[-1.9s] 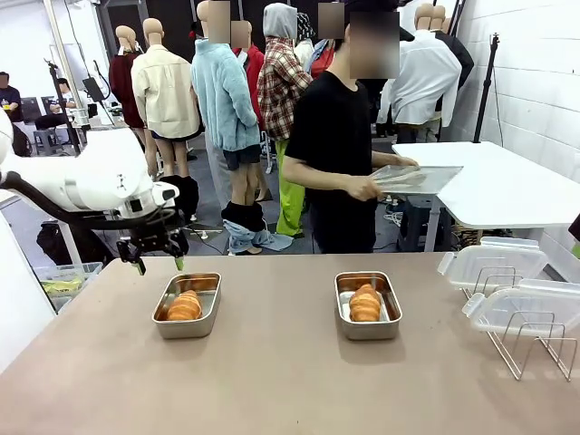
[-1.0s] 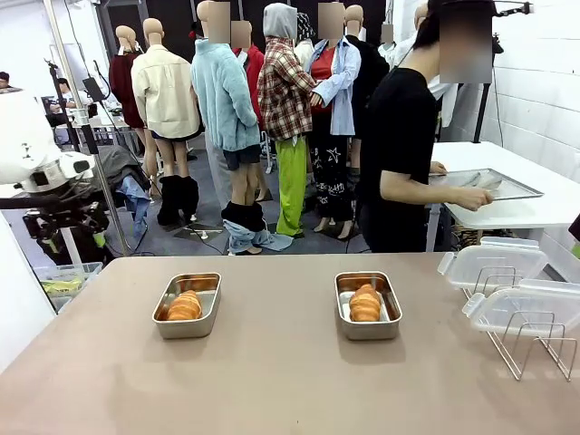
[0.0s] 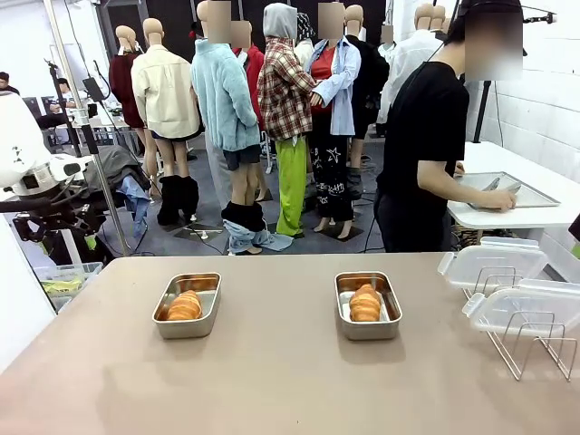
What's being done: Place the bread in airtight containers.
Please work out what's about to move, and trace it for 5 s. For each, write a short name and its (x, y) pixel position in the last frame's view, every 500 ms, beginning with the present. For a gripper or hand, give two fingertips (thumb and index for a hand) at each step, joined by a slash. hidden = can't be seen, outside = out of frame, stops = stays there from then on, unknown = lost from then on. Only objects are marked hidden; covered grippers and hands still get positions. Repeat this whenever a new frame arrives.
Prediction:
hand on the left: (512, 195)/(514, 204) (458, 210)/(456, 218) (366, 233)/(361, 240) (320, 237)/(316, 243) (292, 242)/(288, 249) (283, 252)/(278, 260) (270, 257)/(266, 265) (256, 259)/(251, 267) (249, 260)/(244, 268) (258, 260)/(254, 268) (261, 262)/(257, 270)
hand on the right: (463, 169)/(459, 174) (461, 168)/(470, 167) (448, 182)/(455, 185) (415, 207)/(421, 211) (384, 228)/(390, 234) (375, 253)/(380, 259) (374, 255)/(379, 262) (367, 256)/(371, 263) (361, 256)/(366, 264) (366, 257)/(371, 266) (372, 257)/(377, 265)

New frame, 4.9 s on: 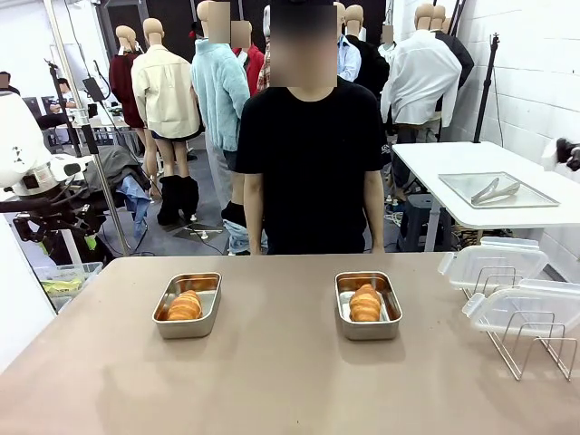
clear plastic lid: (529, 310) (529, 310) (529, 310) (529, 310) (529, 310) (528, 306) (527, 304) (527, 304) (526, 276) (493, 224) (433, 181)
robot's right gripper: outside (548, 254)/(566, 287) (537, 266)/(550, 297) (529, 276)/(537, 307) (525, 287)/(531, 312) (522, 296)/(523, 304) (522, 298)/(522, 301) (521, 298)/(522, 300) (523, 269)/(523, 271) (489, 203)/(488, 205) (424, 168)/(422, 167)

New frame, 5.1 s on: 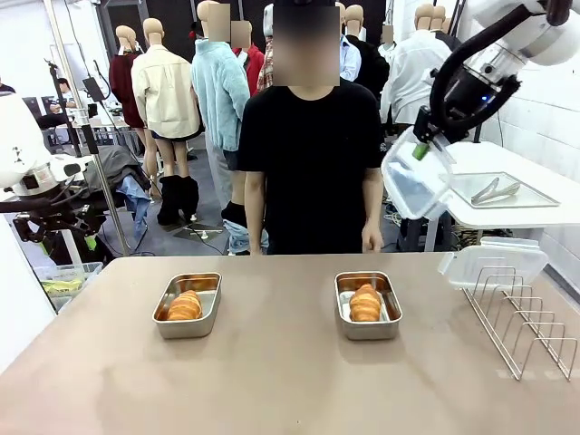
clear plastic lid: (418, 174) (406, 177) (407, 172) (407, 172) (395, 173) (376, 175) (342, 162) (344, 168) (338, 170) (333, 179) (326, 198)
hand on the left: (262, 261)/(257, 269) (264, 261)/(259, 269) (265, 261)/(260, 269) (263, 261)/(258, 269) (262, 261)/(257, 269) (262, 261)/(257, 269) (255, 262)/(250, 270) (246, 263)/(242, 271) (245, 263)/(240, 271) (284, 237)/(279, 245) (315, 191)/(317, 206)
hand on the right: (365, 249)/(374, 253) (354, 162)/(395, 172) (370, 167)/(404, 168) (370, 167)/(404, 166) (370, 168)/(395, 168) (371, 170)/(381, 172) (352, 163)/(348, 160) (345, 165)/(351, 165) (341, 169)/(344, 167) (341, 173)/(341, 174) (344, 187)/(335, 204)
robot's right gripper: (417, 160)/(415, 159) (405, 162)/(403, 161) (405, 158)/(403, 157) (405, 158)/(403, 157) (412, 158)/(406, 156) (492, 161)/(477, 160) (564, 207)/(578, 233) (559, 215)/(577, 243) stops

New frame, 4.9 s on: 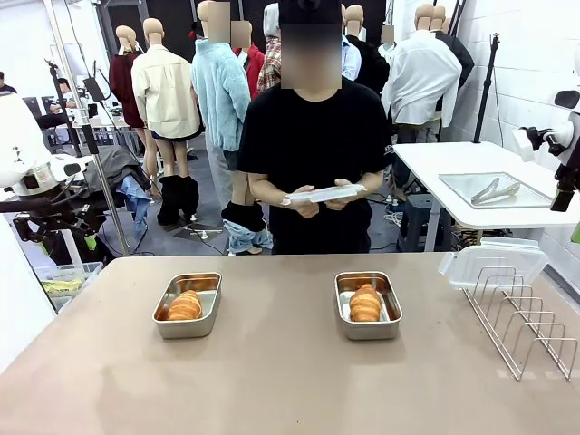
clear plastic lid: (324, 194) (337, 212) (354, 259) (366, 288) (370, 296) stops
hand on the left: (314, 188)/(317, 202) (320, 207)/(316, 223) (333, 261)/(319, 271) (344, 292)/(330, 314) (348, 300)/(332, 319) (353, 300)/(354, 314) (354, 308)/(358, 318) (374, 308)/(374, 330) (385, 313)/(379, 332) (336, 253)/(330, 265) (290, 237)/(285, 245)
hand on the right: (336, 181)/(328, 199) (375, 208)/(362, 223) (376, 253)/(391, 266) (387, 280)/(404, 290) (386, 289)/(416, 306) (379, 298)/(403, 315) (379, 302)/(391, 315) (359, 275)/(364, 284) (361, 270)/(362, 279) (360, 243)/(361, 251) (360, 239)/(363, 247)

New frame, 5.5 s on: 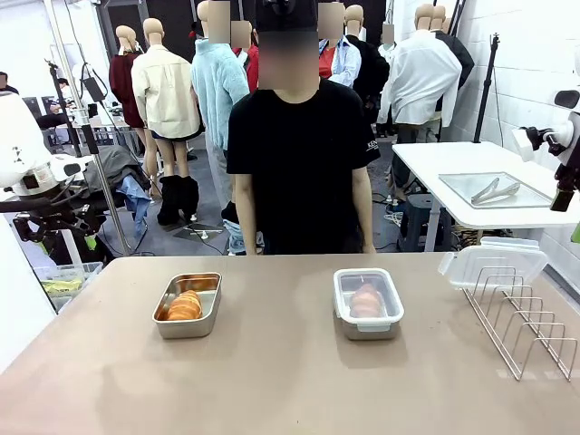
clear plastic lid: (496, 266) (496, 266) (496, 266) (496, 266) (496, 266) (496, 266) (496, 266) (495, 263) (495, 263) (495, 256) (496, 225)
hand on the left: (256, 259)/(252, 267) (263, 259)/(258, 267) (269, 259)/(265, 267) (275, 258)/(271, 266) stops
hand on the right: (363, 255)/(368, 263) (368, 255)/(372, 263) (372, 255)/(376, 262) (376, 255)/(380, 262) stops
robot's right gripper: (559, 212)/(578, 241) (559, 212)/(578, 241) (542, 215)/(562, 244) (518, 218)/(527, 246) (507, 230)/(515, 254) (497, 237)/(504, 259) (492, 247)/(498, 264) (494, 253)/(496, 259) (493, 256)/(494, 258) (493, 256)/(494, 258) (499, 230)/(500, 232)

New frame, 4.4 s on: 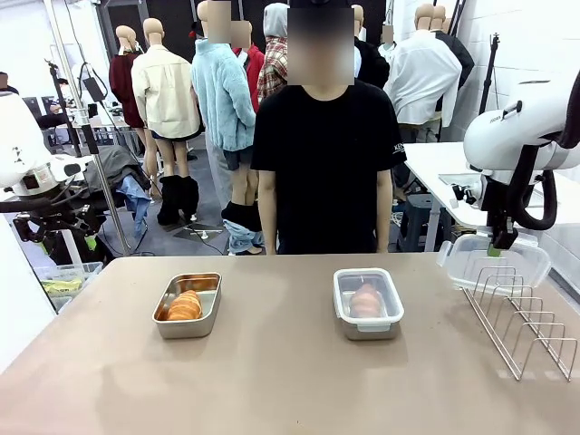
clear plastic lid: (495, 263) (496, 231) (486, 204) (434, 196) (414, 193) (414, 192) (414, 192) (414, 192) (405, 188) (373, 185) (345, 183)
hand on the left: (277, 258)/(273, 266) (277, 258)/(273, 266) (277, 258)/(273, 266) (277, 258)/(273, 266) (277, 258)/(272, 266) (277, 258)/(273, 266) (277, 258)/(273, 266) (276, 258)/(272, 266) (275, 258)/(270, 266) (271, 259)/(266, 268) (264, 260)/(259, 269)
hand on the right: (377, 255)/(381, 262) (377, 255)/(381, 262) (377, 255)/(381, 262) (377, 255)/(381, 262) (374, 253)/(386, 257) (360, 191)/(397, 198) (365, 179)/(411, 181) (370, 179)/(414, 179) (364, 173)/(408, 175) (365, 174)/(386, 173) (358, 173)/(364, 171)
robot's right gripper: (493, 256)/(494, 258) (495, 242)/(496, 245) (486, 188)/(486, 189) (421, 177)/(419, 177) (416, 183)/(414, 182) (417, 181)/(415, 181) (416, 181)/(415, 181) (417, 181)/(415, 180) (432, 178)/(427, 178) (483, 175)/(486, 182) (496, 210)/(508, 230)

